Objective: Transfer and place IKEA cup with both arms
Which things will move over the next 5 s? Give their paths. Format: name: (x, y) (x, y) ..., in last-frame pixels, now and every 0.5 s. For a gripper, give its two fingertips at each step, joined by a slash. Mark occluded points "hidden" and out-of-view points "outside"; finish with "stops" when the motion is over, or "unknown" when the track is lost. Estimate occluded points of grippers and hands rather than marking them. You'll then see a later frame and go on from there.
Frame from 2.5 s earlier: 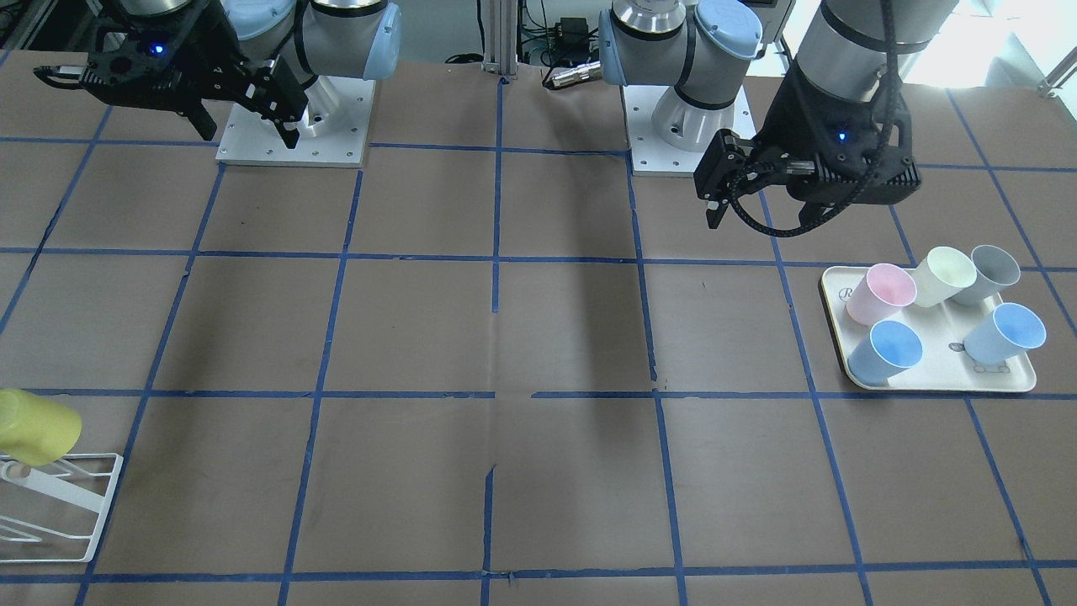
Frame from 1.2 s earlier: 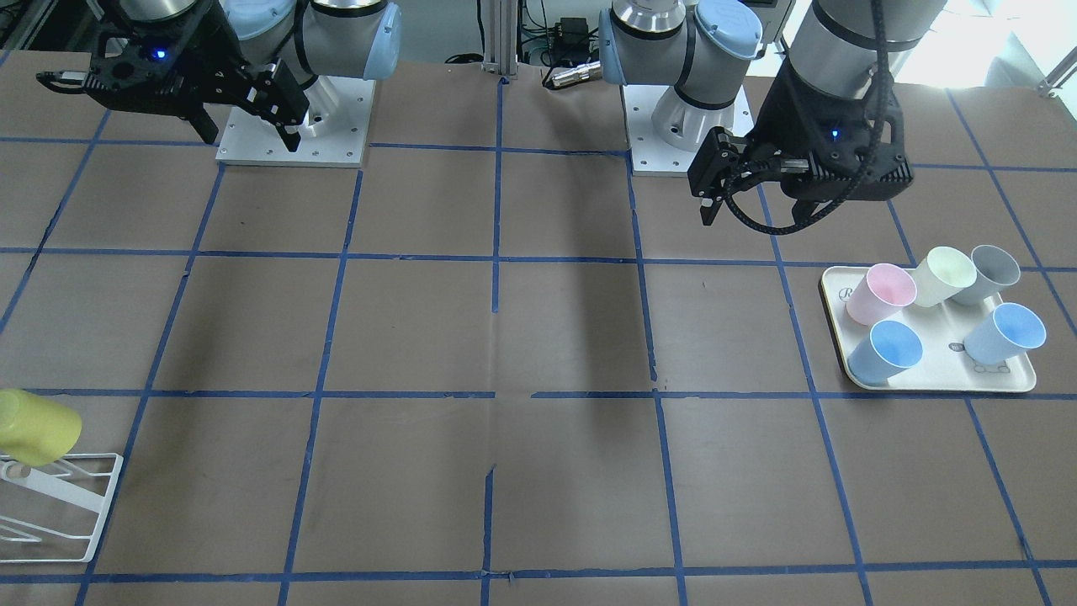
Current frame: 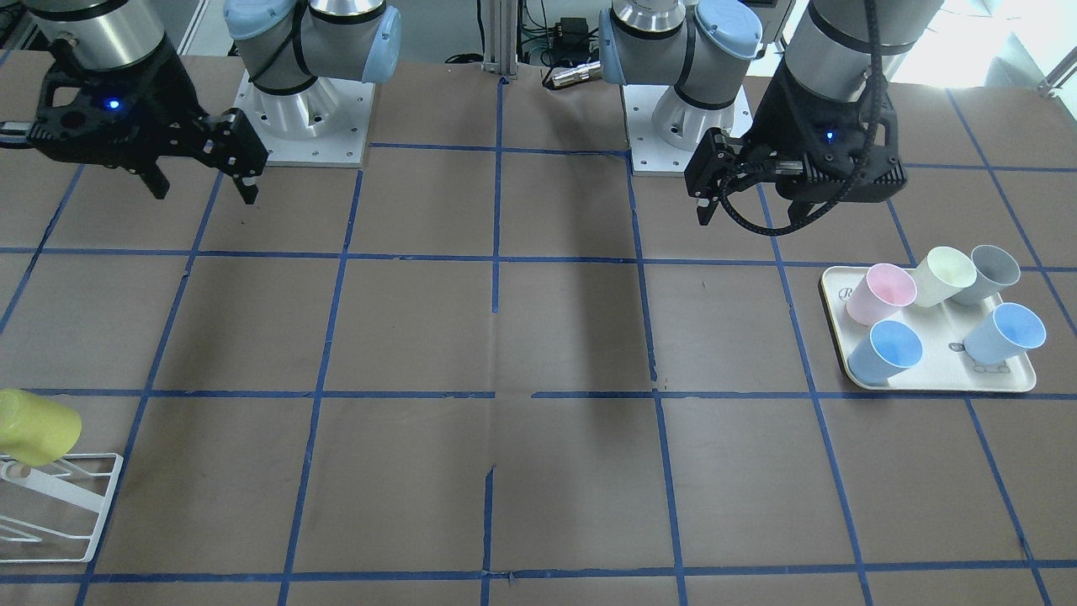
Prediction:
robot's right gripper: (258, 197)/(177, 193) (150, 245)/(65, 247) (89, 301)/(1, 309) (51, 349)/outside (45, 383)/outside (57, 397)/outside (62, 404)/outside (64, 408)/outside (66, 410)/outside (54, 413)/outside (45, 411)/outside

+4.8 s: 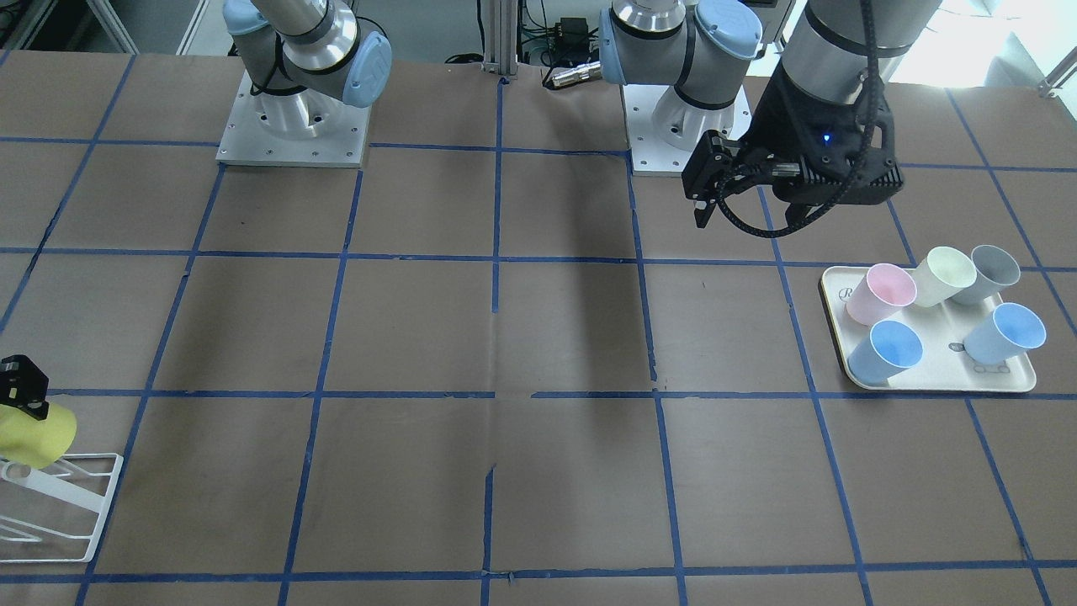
yellow cup: (30, 431) (22, 404) (14, 378) (86, 327) (229, 254) (343, 197) (392, 173) (421, 157) (450, 141) (455, 131) (460, 122)
robot's left gripper: (786, 223)/(703, 222) (786, 223)/(704, 221) (788, 222)/(705, 221) (786, 221)/(703, 219) (726, 217)/(654, 206) (639, 197)/(587, 169) (568, 163)/(548, 112) (544, 182)/(539, 125) (506, 161)/(493, 88) (494, 138)/(479, 59) (489, 130)/(474, 58)
robot's right gripper: (48, 413)/outside (35, 398)/outside (17, 352)/outside (93, 295)/(37, 315) (262, 206)/(234, 245) (363, 145)/(358, 194) (380, 158)/(390, 193) (408, 140)/(418, 169) (431, 120)/(438, 150) (436, 103)/(442, 135) (449, 95)/(454, 128)

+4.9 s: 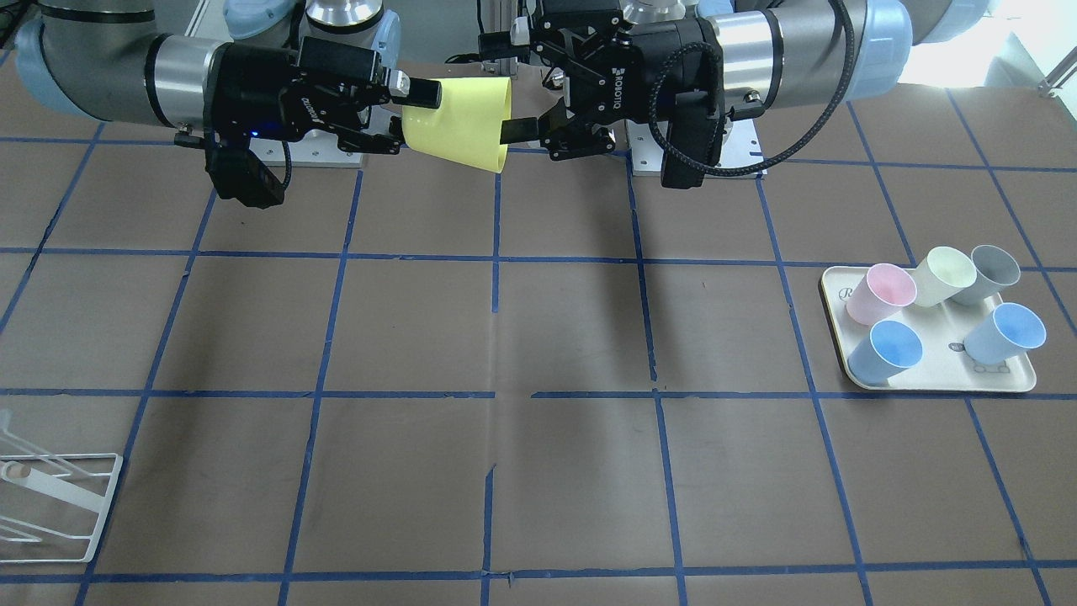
yellow cup: (459, 123) (462, 119) (465, 115) (466, 116) (468, 118) (471, 118) (475, 115) (516, 158) (616, 225) (761, 265) (912, 276)
robot's left gripper: (490, 131)/(475, 56) (482, 125)/(470, 68) (479, 121)/(469, 75) (477, 117)/(468, 75) (474, 109)/(468, 85) (471, 93)/(470, 89) (473, 87)/(472, 84) (500, 125)/(499, 122) (587, 216)/(585, 214) (735, 255)/(732, 254) (897, 266)/(894, 266)
robot's right gripper: (449, 95)/(453, 128) (450, 90)/(454, 124) (450, 89)/(454, 123) (450, 89)/(454, 123) (450, 89)/(454, 123) (441, 83)/(448, 126) (406, 95)/(416, 137) (329, 104)/(338, 143) (285, 127)/(272, 159) (264, 156)/(216, 165) (289, 170)/(216, 156)

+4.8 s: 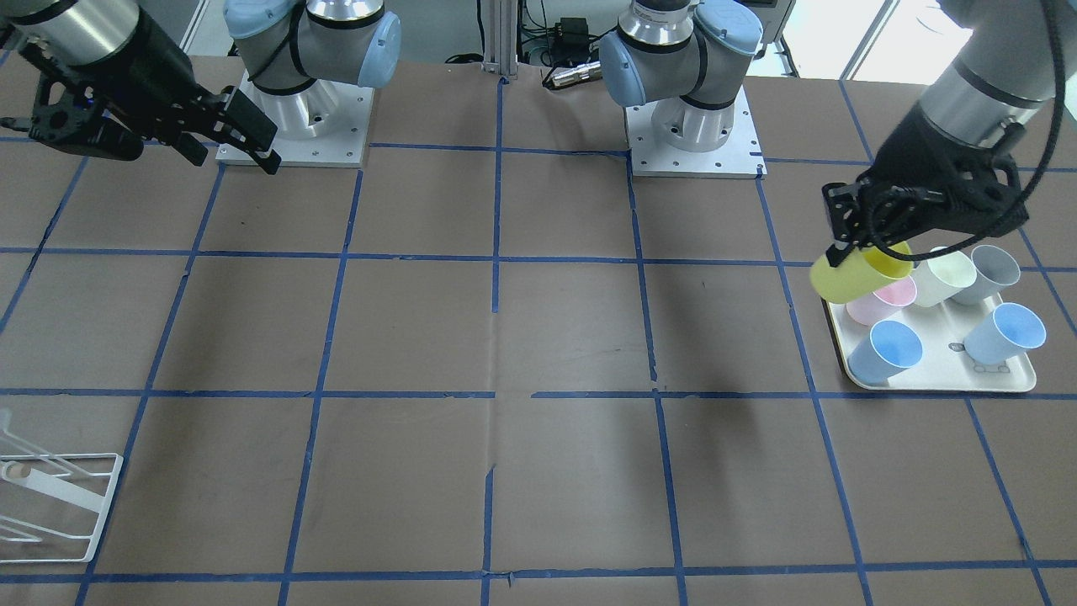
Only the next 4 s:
yellow cup: (860, 271) (952, 295) (995, 334) (977, 344) (963, 344) (956, 343) stops
robot's left gripper: (836, 261)/(833, 261) (963, 290)/(960, 290) (983, 332)/(981, 331) (960, 339)/(957, 339) (953, 339)/(938, 338) (1011, 314)/(956, 310) (962, 300)/(893, 299) (804, 242)/(722, 243) (779, 220)/(696, 219)
robot's right gripper: (277, 169)/(211, 161) (298, 162)/(223, 145) (304, 173)/(228, 163) (298, 171)/(220, 166) (288, 166)/(211, 160) stops

